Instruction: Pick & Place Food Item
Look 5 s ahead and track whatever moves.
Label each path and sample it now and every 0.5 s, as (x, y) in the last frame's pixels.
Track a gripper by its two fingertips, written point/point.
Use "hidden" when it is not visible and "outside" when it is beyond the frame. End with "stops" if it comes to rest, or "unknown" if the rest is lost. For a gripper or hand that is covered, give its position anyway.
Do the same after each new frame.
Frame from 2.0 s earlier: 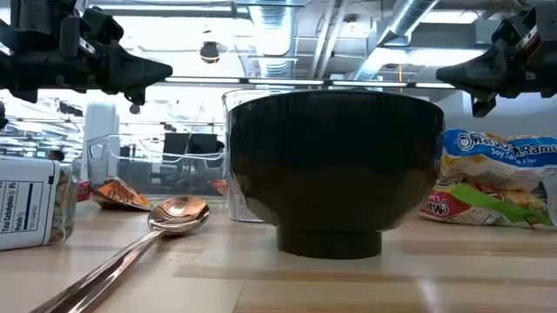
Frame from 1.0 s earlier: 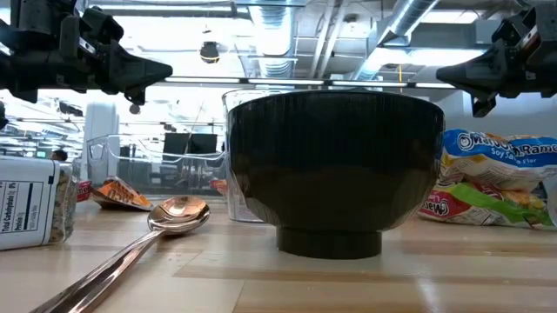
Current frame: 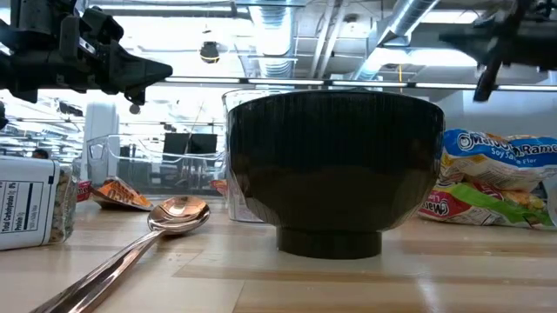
blue ramen packet: (502, 160) (502, 160) (502, 160) (502, 160) (502, 160) (502, 160) (502, 160) (500, 168) (499, 172) (496, 172) (496, 132)
robot's left gripper: (171, 70)/(171, 70) (171, 71)/(171, 70) (162, 13)/(162, 13) outside outside outside outside outside outside outside outside
robot's right gripper: (443, 28)/(443, 29) outside outside outside outside (447, 35)/(431, 56) (493, 83)/(477, 97) (505, 150)/(479, 144) (502, 163)/(475, 154) (482, 160)/(477, 158) (489, 126)/(489, 126)

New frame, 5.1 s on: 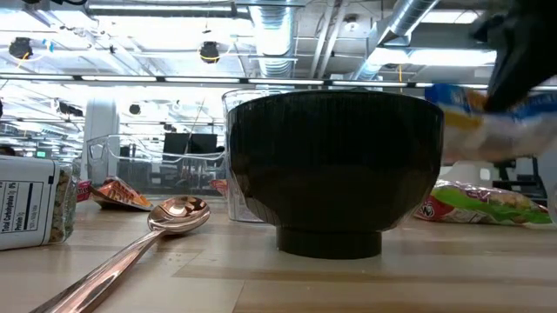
blue ramen packet: (496, 123) (440, 61) (393, 9) (376, 3) (360, 6) (353, 4) (348, 4) (328, 26) (262, 53) (207, 84) (200, 136)
robot's left gripper: outside outside outside outside outside outside outside outside (237, 22)/(237, 22) (201, 69)/(201, 69) (201, 113)/(201, 114)
robot's right gripper: (487, 106)/(487, 106) (453, 28)/(453, 28) outside outside outside outside outside outside outside outside outside

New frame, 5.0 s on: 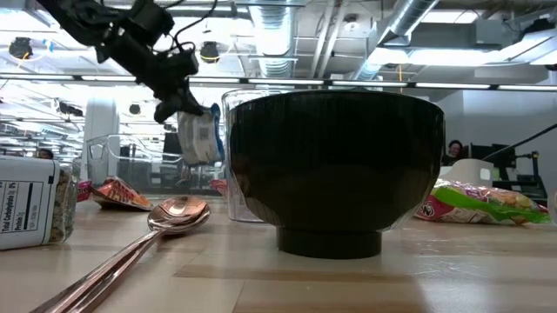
blue ramen packet: (200, 136) (190, 154) (187, 169) (180, 170) (178, 165) (189, 169) (183, 177) (180, 179) (177, 181) stops
robot's left gripper: (201, 113)/(201, 114) (191, 132)/(191, 132) (189, 147)/(189, 147) (176, 148)/(176, 148) (179, 141)/(179, 142) (190, 154)/(190, 155) (170, 154)/(167, 161) (193, 127)/(195, 129) (189, 173)/(189, 173) (179, 153)/(179, 153) (170, 178)/(170, 178)

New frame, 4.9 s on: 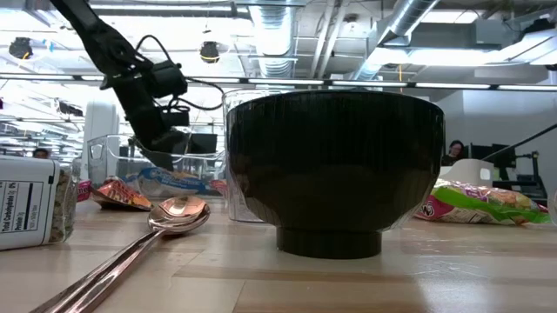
robot's left gripper: (169, 177)/(169, 177) (167, 172)/(167, 172) (183, 180)/(183, 180) (176, 176)/(176, 176) (181, 167)/(181, 167) (185, 171)/(185, 171) (191, 169)/(191, 169) (188, 137)/(189, 137) (170, 25)/(163, 18) outside outside

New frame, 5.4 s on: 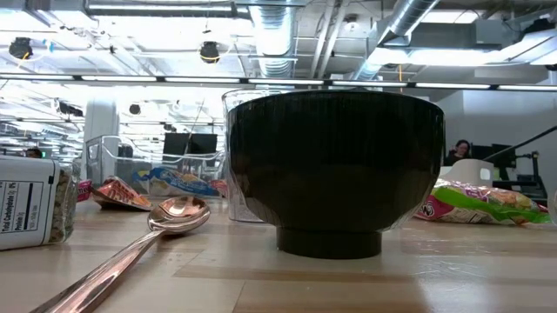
spice jar: hidden hidden hidden hidden hidden hidden hidden hidden hidden (57, 40) (188, 30)
robot's left gripper: outside outside outside outside outside outside outside outside outside (64, 26)/outside (203, 33)/(185, 3)

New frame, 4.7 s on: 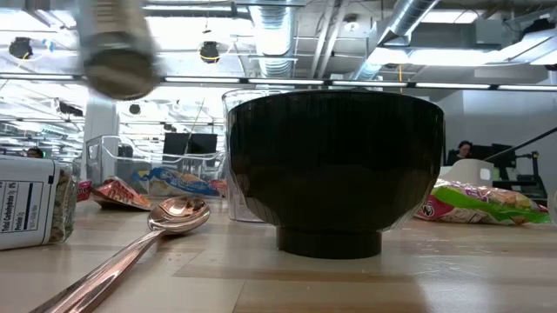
spice jar: (115, 40) (236, 24) (291, 43) (298, 83) hidden hidden hidden hidden hidden hidden hidden
robot's left gripper: (135, 23)/outside (240, 18)/outside (289, 31)/(287, 17) (289, 96)/(287, 91) (278, 121)/(276, 117) (281, 120)/(279, 115) (280, 126)/(277, 122) (276, 141)/(273, 140) (279, 127)/(276, 124) (263, 25)/outside (180, 3)/outside

